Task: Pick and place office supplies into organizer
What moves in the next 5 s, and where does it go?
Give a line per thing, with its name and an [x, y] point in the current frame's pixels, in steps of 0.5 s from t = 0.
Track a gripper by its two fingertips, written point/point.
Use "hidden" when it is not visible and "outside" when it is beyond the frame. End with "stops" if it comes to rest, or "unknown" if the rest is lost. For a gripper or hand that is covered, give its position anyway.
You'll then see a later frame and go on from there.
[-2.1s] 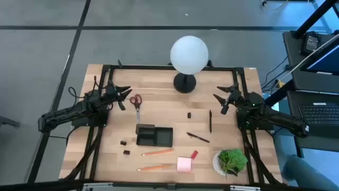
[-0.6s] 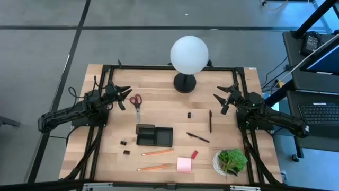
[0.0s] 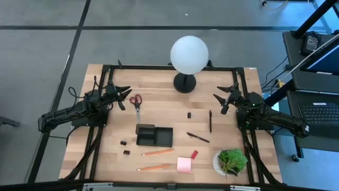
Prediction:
robot's left gripper: [131, 87]/[132, 89] [131, 87]/[132, 89] [131, 87]/[132, 89] [131, 87]/[132, 89] [131, 87]/[132, 89] [131, 87]/[132, 89] [131, 87]/[132, 89] [132, 91]/[133, 97] [135, 103]/[133, 110] [134, 113]/[132, 119] [129, 127]/[129, 132]

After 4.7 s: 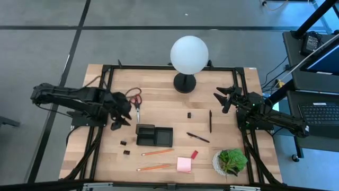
robot's left gripper: [131, 120]/[130, 126] [128, 131]/[128, 136] [126, 135]/[125, 140] [124, 136]/[124, 141] [123, 137]/[122, 142] [124, 139]/[123, 141] [123, 142]/[123, 142] [140, 139]/[140, 139] [142, 141]/[142, 141] stops

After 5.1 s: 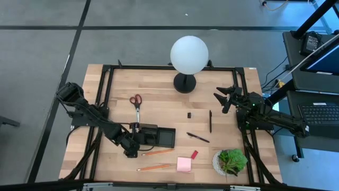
robot's left gripper: [143, 141]/[143, 142] [141, 140]/[141, 143] [137, 141]/[136, 146] [134, 144]/[132, 149] [137, 139]/[136, 144] [141, 152]/[141, 157] [133, 159]/[133, 164] [126, 155]/[126, 159] [127, 154]/[127, 158] stops

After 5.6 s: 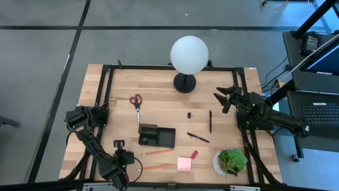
robot's left gripper: [126, 153]/[126, 153] [137, 145]/[138, 145] [144, 141]/[144, 141] [145, 143]/[145, 143] [148, 141]/[148, 141] [151, 140]/[151, 140] [151, 141]/[151, 141] [153, 140]/[153, 142] [155, 142]/[155, 145] [148, 120]/[148, 123] [141, 97]/[143, 99]

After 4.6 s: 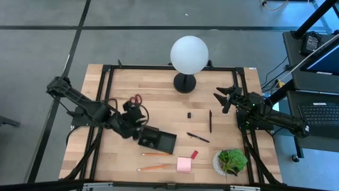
robot's left gripper: [146, 116]/[147, 119] [140, 94]/[142, 96] [133, 84]/[137, 87] [136, 84]/[142, 86] [134, 87]/[139, 88] [133, 91]/[138, 91] [131, 98]/[135, 97] [136, 97]/[139, 96] [134, 97]/[138, 97] stops

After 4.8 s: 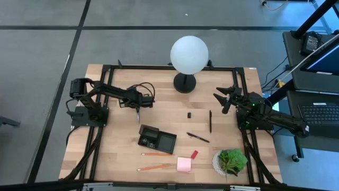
robot's left gripper: [134, 99]/[137, 99] [135, 101]/[138, 100] [135, 103]/[138, 103] [135, 102]/[138, 103] [135, 101]/[138, 103] [136, 102]/[138, 103] [136, 102]/[137, 103] [137, 104]/[138, 105] [136, 102]/[139, 105] [134, 101]/[137, 104] [133, 104]/[136, 106]

